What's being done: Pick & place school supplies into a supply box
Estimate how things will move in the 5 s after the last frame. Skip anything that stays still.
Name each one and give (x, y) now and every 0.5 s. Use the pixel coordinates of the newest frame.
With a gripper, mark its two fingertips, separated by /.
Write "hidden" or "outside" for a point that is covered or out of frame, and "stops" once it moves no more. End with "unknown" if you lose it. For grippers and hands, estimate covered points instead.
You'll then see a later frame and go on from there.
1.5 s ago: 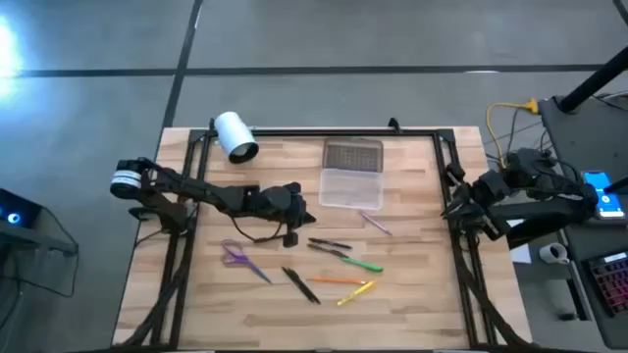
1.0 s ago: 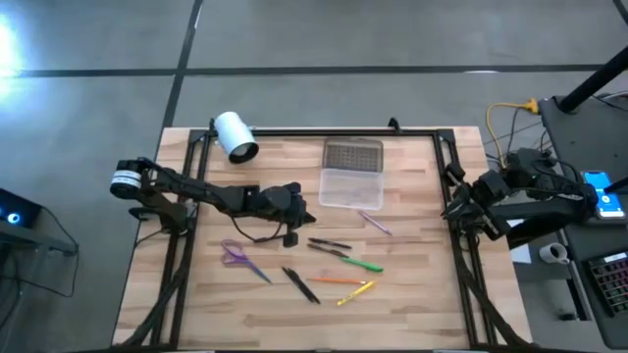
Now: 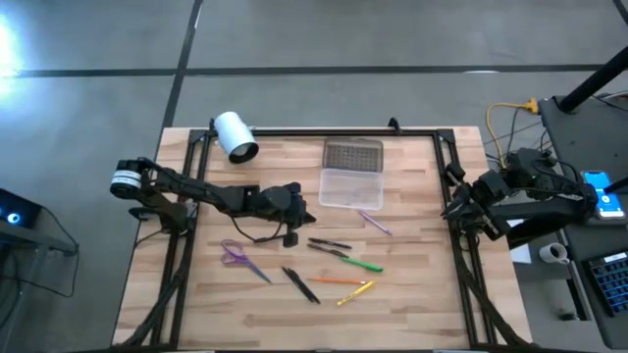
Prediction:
robot's left gripper: (316, 220)/(316, 220) (316, 221)/(316, 221) (322, 219)/(322, 219) (336, 182)/(336, 182) (336, 162)/(337, 163) (324, 163)/(328, 171) (310, 150)/(314, 157) (285, 136)/(289, 141) stops
robot's right gripper: (441, 217)/(440, 216) (435, 191)/(434, 190) (408, 174)/(407, 173) (392, 159)/(392, 159) (391, 172)/(390, 170) (378, 192)/(380, 184) (382, 197)/(388, 187) (385, 220)/(392, 212) (383, 232)/(390, 224) (378, 233)/(384, 227) (380, 232)/(384, 227)

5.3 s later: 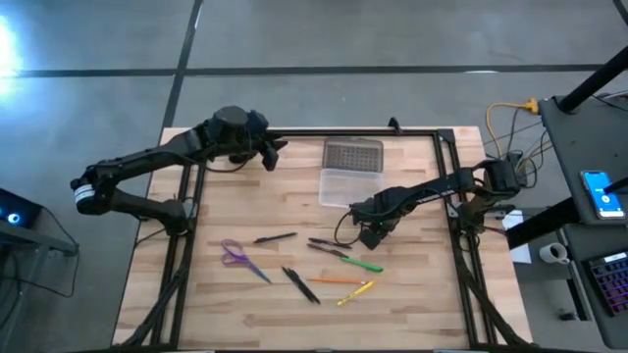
robot's left gripper: (283, 136)/(287, 141) (283, 133)/(287, 139) (285, 137)/(289, 142) (287, 147)/(291, 153) (283, 150)/(285, 155) (280, 150)/(283, 155) (282, 150)/(284, 155) (282, 152)/(285, 158) (275, 186)/(277, 191) (262, 216)/(263, 225) (269, 225)/(271, 237)
robot's right gripper: (380, 231)/(383, 228) (381, 231)/(382, 230) (383, 235)/(384, 234) (374, 190)/(375, 189) (359, 175)/(359, 173) (357, 180)/(357, 179) (362, 177)/(363, 169) (369, 205)/(371, 195) (360, 234)/(363, 226) (360, 233)/(363, 225) (381, 225)/(384, 216)

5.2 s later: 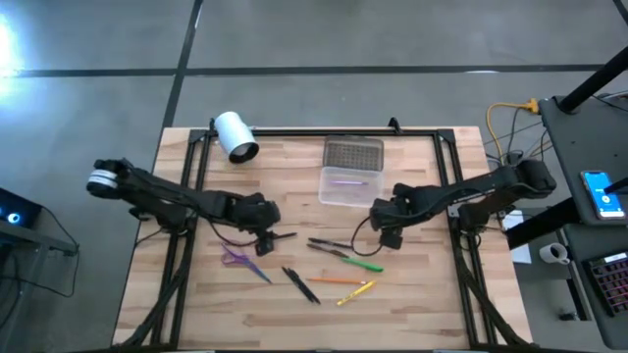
black pen: (275, 237) (275, 237) (276, 236) (284, 227) (335, 177) (351, 176) stops
robot's left gripper: (276, 224)/(279, 236) (278, 232)/(280, 244) (274, 236)/(275, 241) (286, 226)/(286, 227) (337, 176)/(337, 177) (352, 174)/(351, 179) (319, 181)/(316, 193) (253, 232)/(249, 245) (239, 234)/(236, 245) (238, 238)/(236, 247) (239, 246)/(239, 246)
robot's right gripper: (387, 223)/(389, 214) (395, 219)/(398, 211) (392, 217)/(394, 210) (393, 206)/(396, 199) (404, 190)/(408, 185) (404, 189)/(407, 184) (393, 197)/(396, 192) (379, 209)/(381, 204) (367, 213)/(371, 202) (366, 212)/(371, 202) (379, 203)/(384, 193)

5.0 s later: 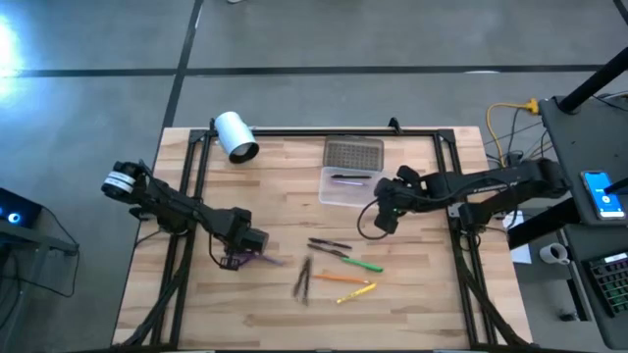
purple pen: (349, 182) (349, 182) (349, 182) (349, 185) (350, 191) (354, 194) (348, 197) (338, 201) (333, 202) stops
black pen: (350, 176) (350, 176) (350, 176) (348, 179) (346, 183) (349, 184) (343, 187) (332, 191) (328, 191) stops
purple scissors: (251, 255) (284, 243) (331, 196) (345, 177) (345, 178) (359, 174) (349, 184) (336, 192) (331, 193) stops
clear plastic supply box: (351, 174) (351, 174) (351, 174) (352, 173) (355, 172) (356, 171) (350, 173) (340, 176) stops
black pen: (301, 277) (305, 263) stops
black pen: (307, 281) (302, 269) stops
robot's left gripper: (239, 246)/(239, 246) (269, 234)/(269, 234) (311, 180)/(311, 180) (310, 176)/(310, 176) (333, 153)/(333, 153) (349, 164)/(349, 164) (334, 181)/(334, 181) (319, 185)/(319, 185) (315, 184)/(315, 185) (316, 178)/(316, 182) (336, 149)/(337, 154)
robot's right gripper: (379, 203)/(384, 193) (393, 195)/(398, 187) (409, 190)/(414, 183) stops

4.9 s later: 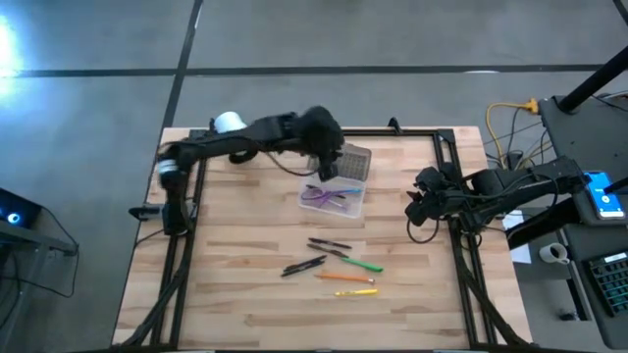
robot's left gripper: (340, 149)/(342, 153) (293, 175)/(295, 178) (277, 192)/(280, 194) (301, 168)/(303, 171) (302, 169)/(304, 172) (330, 176)/(332, 180) (351, 190)/(352, 194) (337, 188)/(338, 191) (337, 185)/(338, 189) (300, 198)/(300, 202) (298, 196)/(299, 200)
robot's right gripper: (408, 192)/(413, 186) (408, 192)/(413, 186) (407, 192)/(413, 186) (407, 192)/(413, 186) (407, 193)/(413, 187) (405, 197)/(410, 191) (404, 198)/(410, 193) (404, 198)/(410, 192) (404, 198)/(410, 192) (403, 213)/(408, 207) (396, 217)/(401, 210)

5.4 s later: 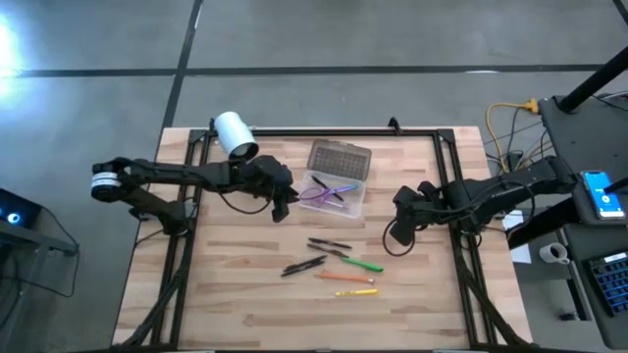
black pen: (328, 188) (328, 188) (328, 188) (328, 188) (328, 188) (328, 188) (328, 189) (328, 190) (336, 180) (335, 174) (326, 175)
purple scissors: (326, 193) (326, 193) (326, 193) (326, 193) (326, 193) (326, 193) (326, 194) (326, 194) (336, 184) (341, 184) (339, 192)
robot's left gripper: (298, 196)/(299, 199) (310, 193)/(311, 199) (321, 178)/(319, 186) (320, 182)/(317, 188) (319, 180)/(316, 183) (321, 179)/(318, 182) (319, 182)/(317, 186) (317, 184)/(317, 184) (326, 171)/(325, 171) (317, 176)/(317, 177) (310, 165)/(310, 165)

